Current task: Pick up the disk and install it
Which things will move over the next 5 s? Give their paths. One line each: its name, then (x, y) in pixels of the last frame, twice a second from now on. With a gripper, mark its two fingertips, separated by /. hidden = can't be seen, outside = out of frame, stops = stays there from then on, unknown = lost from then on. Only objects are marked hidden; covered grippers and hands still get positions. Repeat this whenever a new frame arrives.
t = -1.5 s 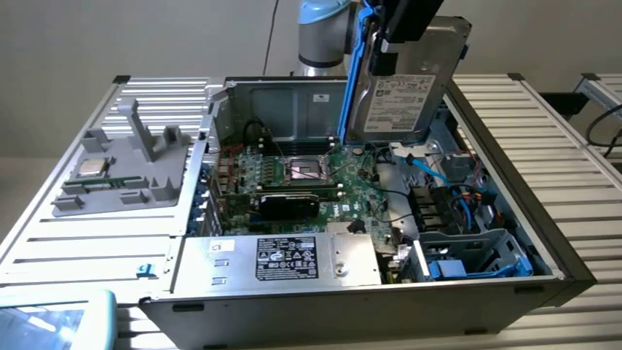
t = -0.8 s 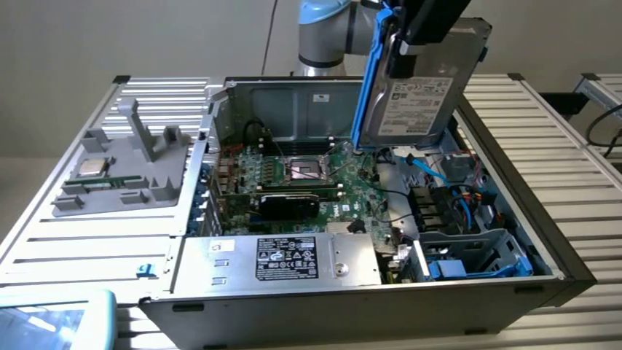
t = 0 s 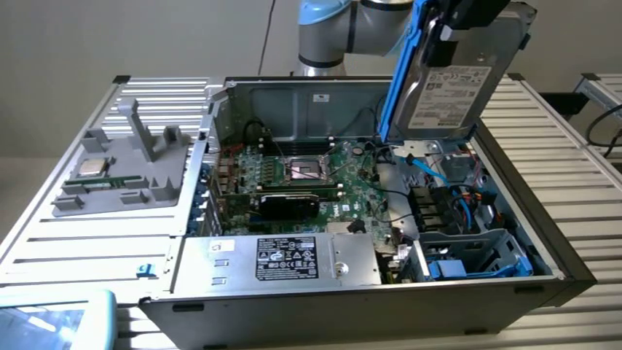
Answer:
hard disk in blue caddy: (454, 70) (469, 68) (485, 65) (500, 63) (511, 62) (516, 63) stops
gripper: (421, 50)/(432, 64) (444, 42)/(457, 56) (462, 37)/(477, 51) (473, 35)/(489, 49) (479, 36)/(496, 50) stops

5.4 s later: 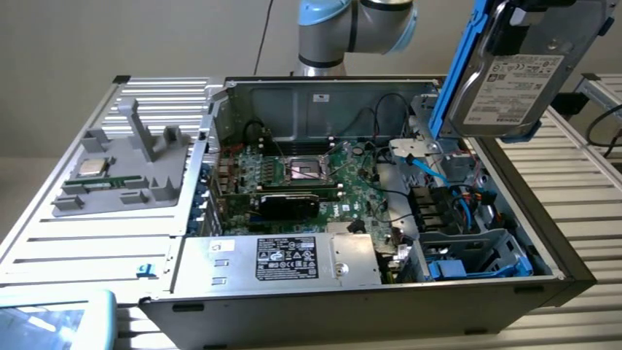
hard disk in blue caddy: (520, 65) (523, 69) (528, 73) (535, 78) (540, 83) (545, 89) (548, 94) (551, 100) (550, 109) (547, 123) (543, 138)
gripper: (484, 37)/(499, 51) (487, 41)/(502, 55) (492, 45)/(507, 59) (497, 50)/(514, 66) (504, 56)/(521, 73) (508, 62)/(526, 79) (511, 67)/(530, 85) (515, 72)/(534, 91) (515, 82)/(535, 101) (513, 94)/(531, 115) (510, 108)/(528, 130)

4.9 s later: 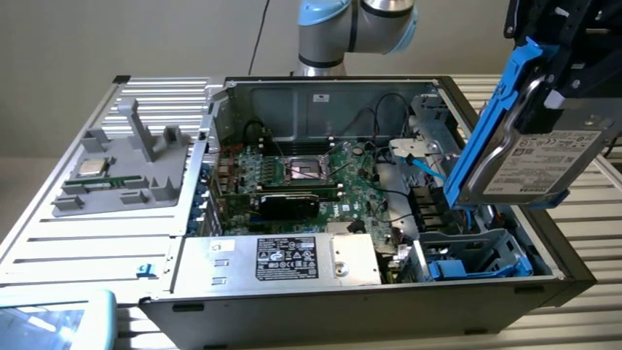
hard disk in blue caddy: (544, 135) (540, 148) (535, 160) (530, 170) (524, 180) (519, 186) (515, 190) (511, 194) (507, 198) (504, 200) (502, 202)
gripper: (511, 105)/(529, 127) (509, 119)/(527, 141) (506, 131)/(523, 154) (503, 142)/(519, 166) (499, 152)/(514, 176) (493, 159)/(507, 183) (488, 164)/(501, 188) (485, 167)/(498, 191) (483, 171)/(495, 194) (480, 174)/(493, 197) (479, 175)/(491, 198)

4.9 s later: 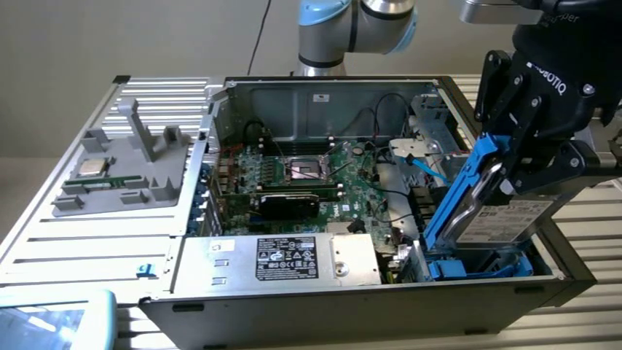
hard disk in blue caddy: (502, 201) (501, 203) (500, 205) (498, 206) (497, 208) (496, 209) stops
gripper: (479, 175)/(491, 198) (478, 176)/(490, 200) (476, 179)/(488, 203) (475, 181)/(487, 205) (473, 184)/(485, 207) stops

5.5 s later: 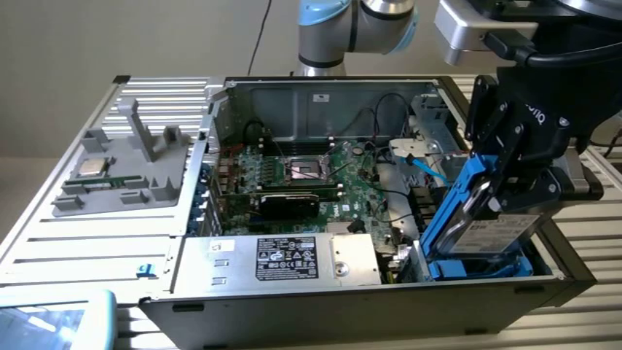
hard disk in blue caddy: (492, 214) (490, 216) (481, 228) (462, 258) (459, 263) stops
gripper: (470, 190)/(481, 213) (469, 192)/(480, 215) (468, 193)/(479, 216) (467, 190)/(481, 219) (466, 187)/(483, 222) (466, 187)/(483, 222) (466, 187)/(483, 222) (467, 187)/(484, 222) (478, 186)/(496, 221) (497, 185)/(516, 220) (512, 187)/(533, 222)

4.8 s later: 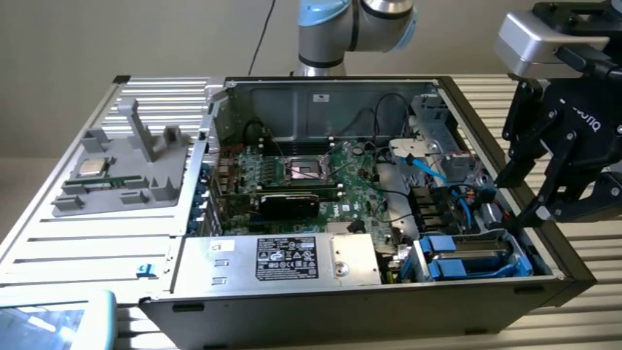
gripper: (506, 186)/(526, 221) (521, 187)/(543, 222) (520, 188)/(540, 221) (517, 185)/(537, 217) (511, 185)/(530, 215) (506, 186)/(523, 216) (499, 184)/(515, 213) (495, 186)/(510, 214) (491, 188)/(505, 216) (488, 187)/(500, 215) (486, 185)/(497, 214)

